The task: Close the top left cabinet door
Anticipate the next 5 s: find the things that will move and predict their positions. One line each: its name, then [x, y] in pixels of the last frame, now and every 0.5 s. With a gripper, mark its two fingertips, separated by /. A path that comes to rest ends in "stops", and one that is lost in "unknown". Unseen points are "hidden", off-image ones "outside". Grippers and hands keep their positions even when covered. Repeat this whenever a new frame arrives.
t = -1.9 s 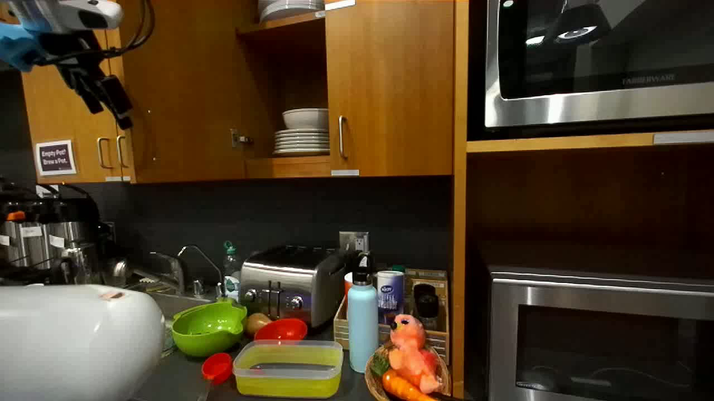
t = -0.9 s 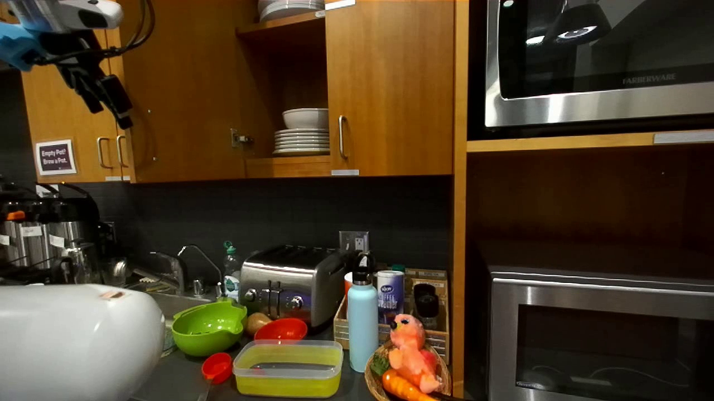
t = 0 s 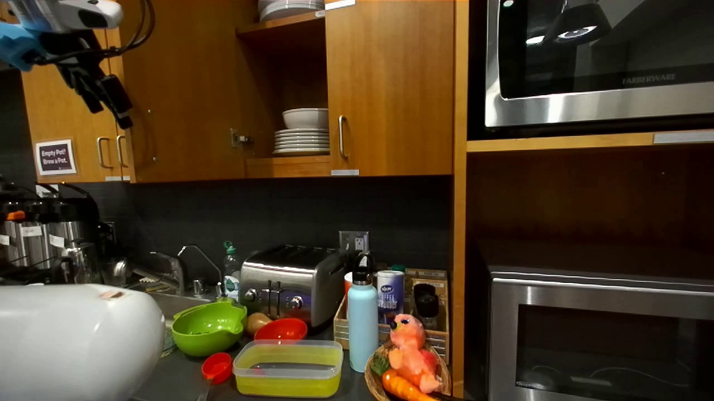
gripper: [128, 128]/[100, 113] [128, 128]/[100, 113] [128, 128]/[100, 113] [110, 117]/[82, 101] [93, 96]/[62, 86] [110, 93]/[76, 89] [120, 106]/[84, 100] [127, 116]/[102, 112] [128, 117]/[119, 116] [141, 119]/[114, 117] [158, 128]/[123, 128]

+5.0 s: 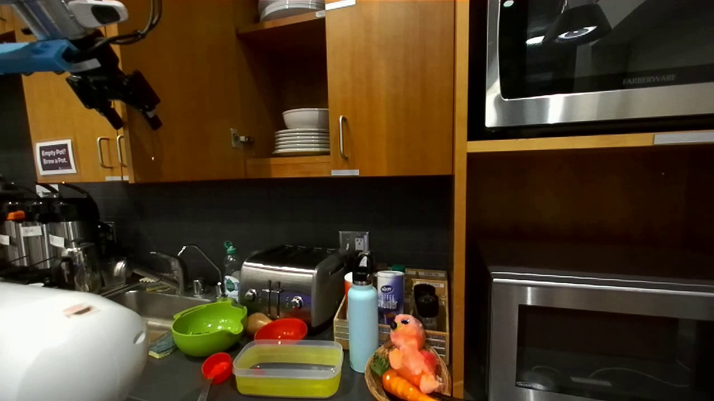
wooden cabinet door: [181, 89] [183, 89] [186, 89] [191, 89] [197, 89] [204, 89] [210, 89] [216, 89] [221, 89] [231, 89] [245, 88]
gripper: [158, 128]/[123, 128] [166, 132]/[132, 134] [155, 136]/[142, 137] [163, 135]/[154, 136] [174, 134]/[165, 135] [186, 133]/[176, 134] [199, 133]/[188, 134] [212, 133]/[201, 133] [219, 133]/[208, 133] [243, 105]/[225, 107] [293, 2]/[256, 24]

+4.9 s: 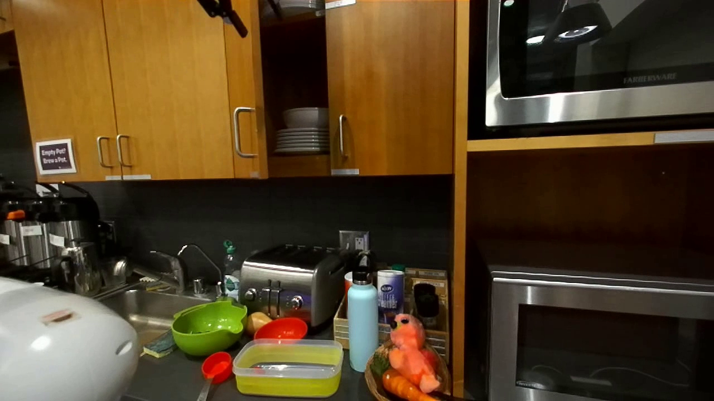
gripper: [283, 23]/[249, 38] outside/[255, 18] [252, 30]/[232, 42] [223, 52]/[221, 52] [218, 62]/[217, 62] [233, 86]/[232, 86] [248, 89]/[247, 89] [253, 87]/[253, 87] [272, 91]/[272, 92] [280, 93]/[280, 93] [286, 94]/[286, 94]

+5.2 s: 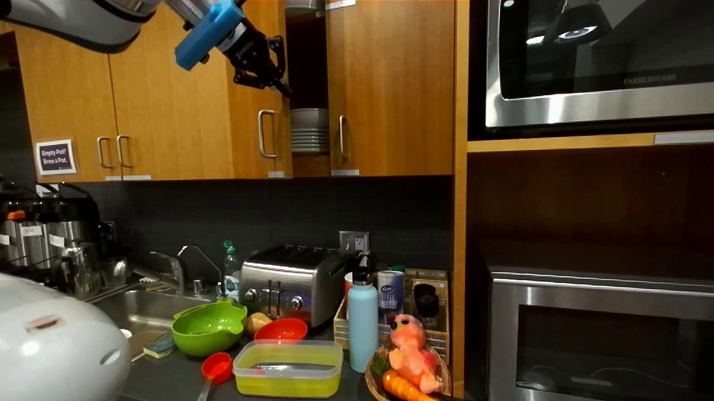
gripper: [291, 95]/[290, 95] [272, 90]/[271, 90] [201, 76]/[200, 76] [220, 131]/[212, 137] [238, 152]/[222, 159] [236, 151]/[220, 159] [206, 114]/[194, 137] [155, 54]/[158, 95] [174, 43]/[178, 66] [189, 54]/[189, 54] [219, 52]/[219, 52]

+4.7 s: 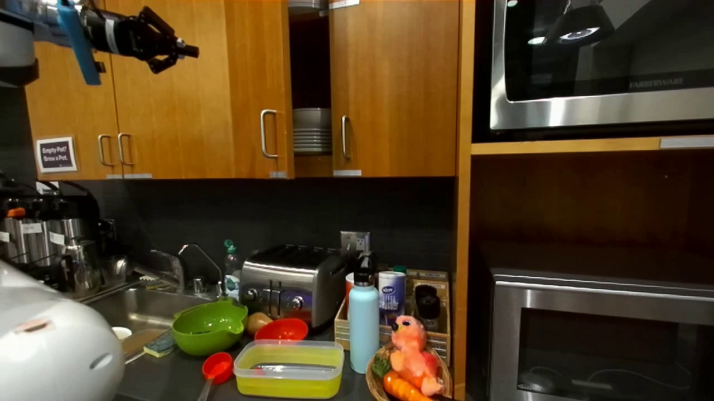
wooden cabinet door: [259, 88] [259, 88] [261, 88] [264, 88] [273, 88] [280, 88] stops
gripper: [199, 53]/[199, 53] [239, 51]/[239, 52] [259, 56]/[259, 57] [264, 62]/[264, 63] [275, 74]/[275, 75] [281, 83]/[281, 83] [251, 75]/[251, 77] [190, 64]/[190, 65] [191, 57]/[191, 58] [189, 57]/[190, 62] [186, 55]/[186, 55]

